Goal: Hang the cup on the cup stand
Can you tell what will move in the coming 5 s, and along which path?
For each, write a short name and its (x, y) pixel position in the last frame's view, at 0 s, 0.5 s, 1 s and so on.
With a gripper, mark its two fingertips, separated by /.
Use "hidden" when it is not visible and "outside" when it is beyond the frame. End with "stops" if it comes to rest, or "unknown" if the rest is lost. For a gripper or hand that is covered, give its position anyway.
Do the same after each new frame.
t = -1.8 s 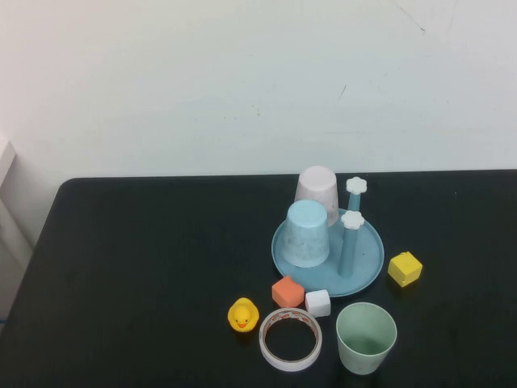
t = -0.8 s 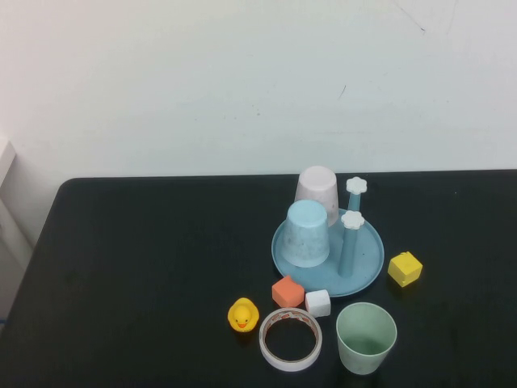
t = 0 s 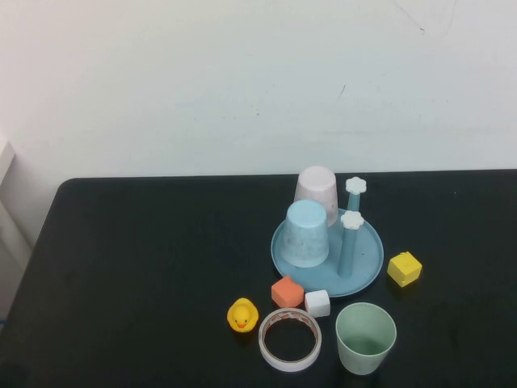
light green cup: (366, 338) (366, 338) (366, 338) (366, 338) (366, 338) (366, 338) (357, 337) (342, 277) (329, 242) (324, 210) (320, 194)
robot's left gripper: (13, 375)/(13, 375) (71, 323)/(71, 323) (178, 284)/(179, 284) (328, 310)/(329, 310) (358, 323)/(387, 342) (343, 334)/(378, 352) (358, 344)/(359, 345) (346, 279)/(347, 280) (328, 226)/(329, 227) (318, 171)/(319, 172) (319, 178)/(320, 179)
robot's right gripper: outside outside outside outside outside outside outside outside outside (451, 264)/(459, 280) (371, 198)/(379, 252)

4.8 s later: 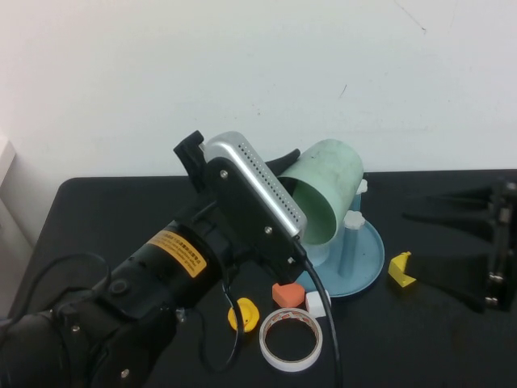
light green cup: (322, 192) (319, 196) (320, 193) (316, 195) (313, 196) (322, 175) (350, 146) (378, 154) (363, 164) (358, 168) (363, 179)
robot's left gripper: (319, 173)/(319, 174) (319, 179)/(320, 180) (319, 172)/(320, 173) (318, 175)/(319, 176) (315, 178)/(316, 179) (292, 154)/(321, 189) (233, 286)/(237, 292) (217, 322)/(217, 322) (214, 329)/(214, 329) (212, 334)/(212, 334) (210, 338)/(211, 338)
robot's right gripper: (405, 211)/(406, 263) (353, 151)/(366, 204) (334, 152)/(348, 210) (298, 148)/(314, 205) (298, 154)/(313, 201) (309, 127)/(325, 170) (338, 128)/(372, 115) (349, 153)/(383, 129) (340, 171)/(371, 150) (335, 176)/(364, 157) (338, 174)/(372, 154)

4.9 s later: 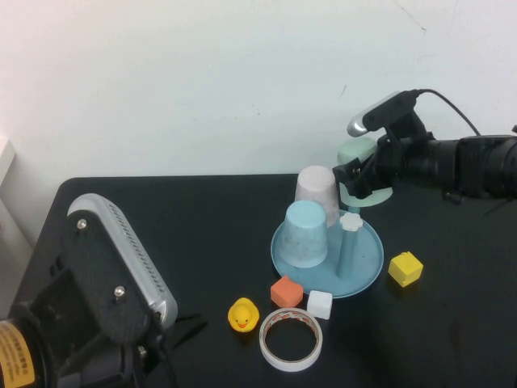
light green cup: (364, 173) (360, 204) stops
robot's left gripper: (210, 338)/(211, 338) (195, 353)/(195, 353) (52, 365)/(53, 365) (33, 381)/(33, 381) stops
robot's right gripper: (339, 174)/(371, 154) (335, 157)/(372, 139) (350, 89)/(350, 88) (425, 151)/(425, 151) outside outside outside outside outside stops

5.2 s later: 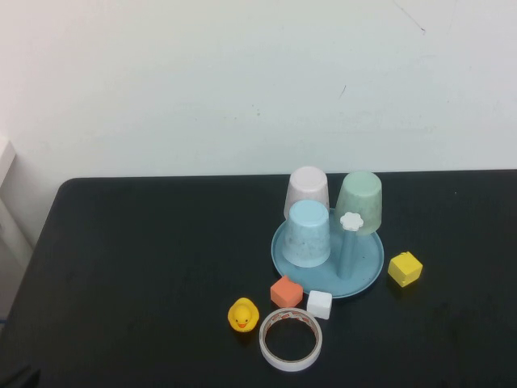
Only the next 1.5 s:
robot's left gripper: (32, 383)/(32, 383) (33, 386)/(33, 386) outside outside

